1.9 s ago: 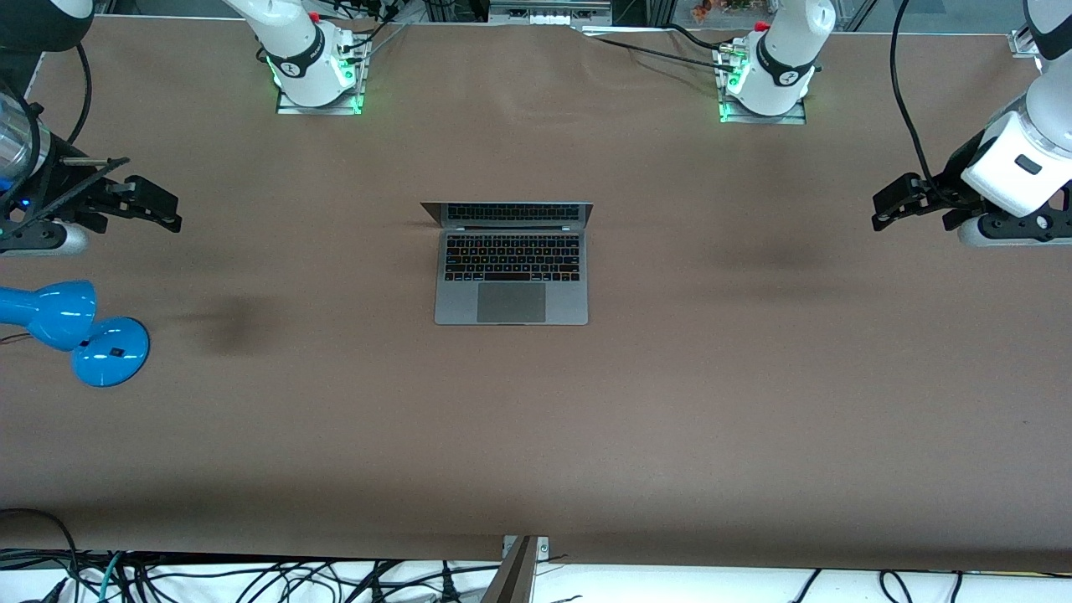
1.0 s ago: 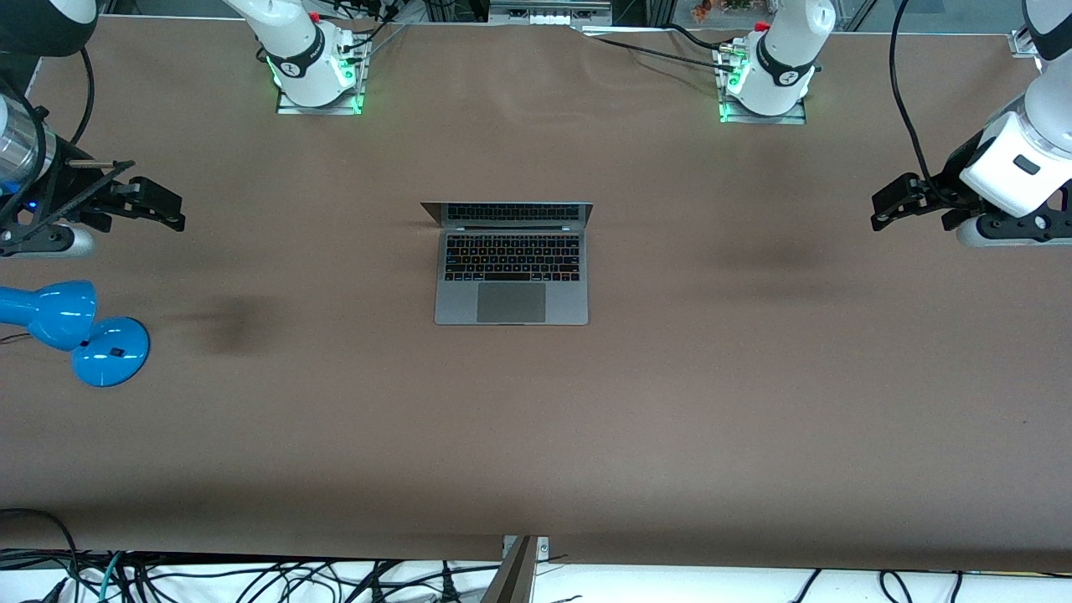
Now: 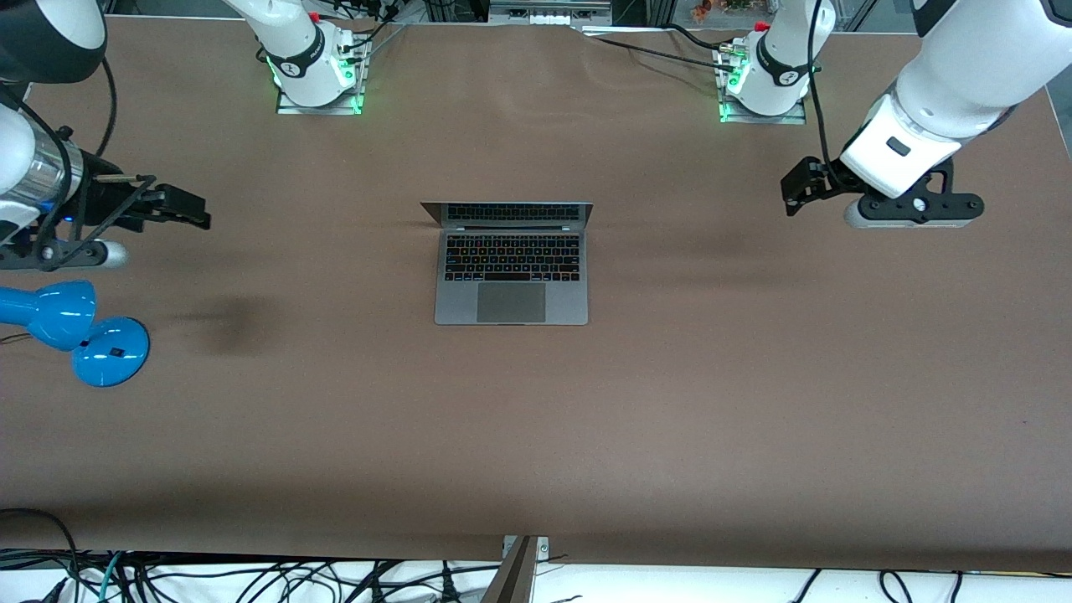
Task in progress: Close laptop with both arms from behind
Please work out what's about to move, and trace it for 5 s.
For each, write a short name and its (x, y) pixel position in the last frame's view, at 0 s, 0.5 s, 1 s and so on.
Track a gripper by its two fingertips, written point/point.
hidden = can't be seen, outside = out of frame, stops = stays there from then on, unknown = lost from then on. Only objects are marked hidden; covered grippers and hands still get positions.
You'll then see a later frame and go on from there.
robot's left gripper: (791, 210)/(856, 209) (752, 200)/(816, 198) (693, 190)/(756, 190) (663, 191)/(723, 194) (602, 173)/(659, 173) (575, 176)/(596, 173) (572, 185)/(572, 185) (571, 194)/(572, 194) (569, 209)/(569, 209) (569, 213)/(569, 213) (569, 223)/(569, 222)
robot's right gripper: (142, 226)/(204, 224) (227, 204)/(270, 196) (303, 186)/(330, 178) (370, 165)/(378, 163) (424, 165)/(425, 165) (436, 173)/(437, 173) (435, 184)/(435, 184) (436, 193)/(436, 192) (437, 201)/(437, 200) (435, 207)/(436, 207) (435, 210)/(435, 210)

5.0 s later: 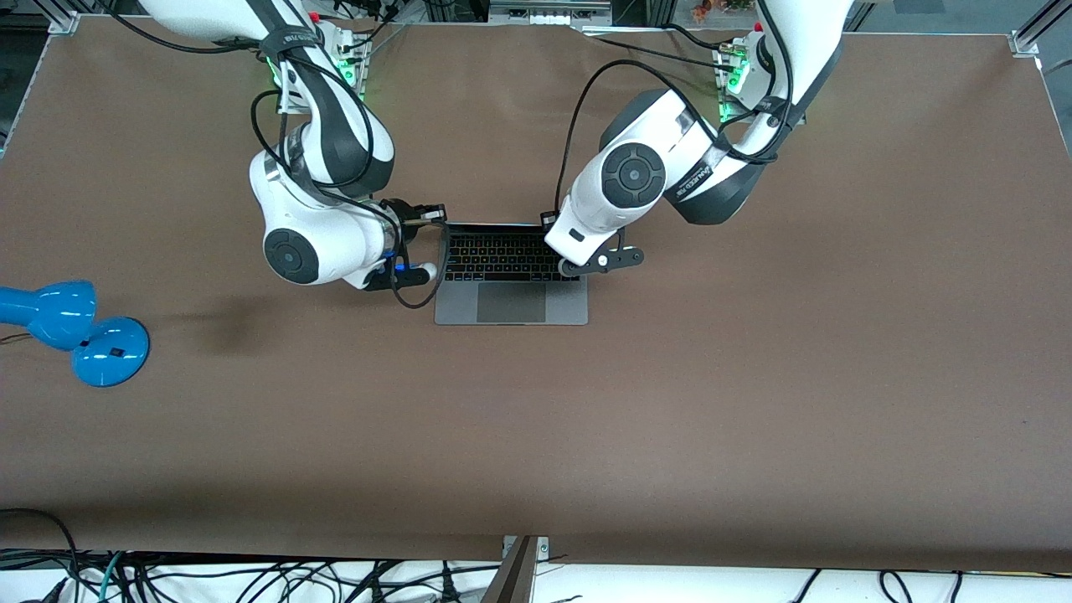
robot's left gripper: (569, 224)/(569, 224) (569, 235)/(569, 235) (569, 239)/(569, 239) (569, 252)/(569, 252) (569, 265)/(569, 265) (569, 274)/(569, 274) (569, 281)/(569, 281) (574, 271)/(574, 271) (574, 276)/(574, 276) (572, 287)/(573, 286) (575, 290)/(575, 290)
robot's right gripper: (435, 210)/(435, 210) (434, 219)/(435, 219) (434, 229)/(434, 228) (436, 239)/(437, 239) (439, 248)/(439, 248) (438, 260)/(438, 260) (440, 269)/(441, 269) (441, 283)/(441, 283) (436, 289)/(437, 288) (436, 290)/(436, 290) (438, 299)/(438, 299)

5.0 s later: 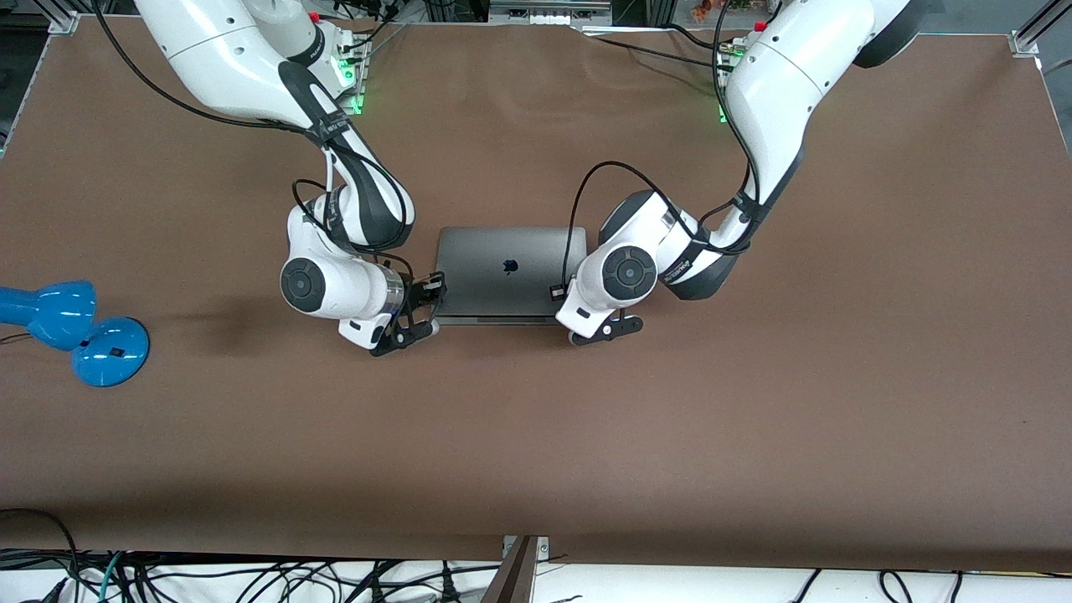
robot's left gripper: (575, 289)/(575, 289) (576, 295)/(576, 295) (577, 298)/(578, 298) (578, 304)/(578, 304) (585, 286)/(601, 283) (594, 266)/(644, 257) (644, 249)/(699, 242) (727, 230)/(785, 225) (811, 219)/(871, 217) (845, 176)/(911, 175) (863, 170)/(933, 172)
robot's right gripper: (438, 299)/(438, 299) (440, 306)/(440, 305) (443, 308)/(444, 308) (444, 310)/(444, 310) (441, 312)/(448, 309) (410, 304)/(446, 293) (309, 282)/(358, 272) (197, 267)/(255, 265) (126, 258)/(187, 263) (104, 256)/(168, 258) (99, 251)/(163, 254)

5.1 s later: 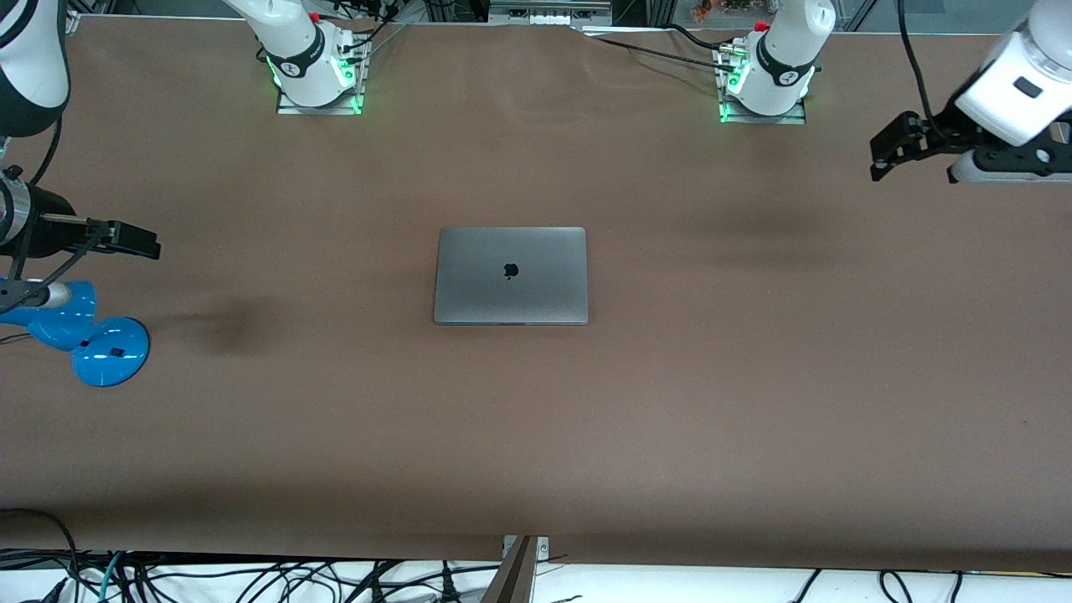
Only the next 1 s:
robot's left gripper: (876, 175)/(947, 176) (907, 214)/(979, 212) (915, 212)/(988, 209)

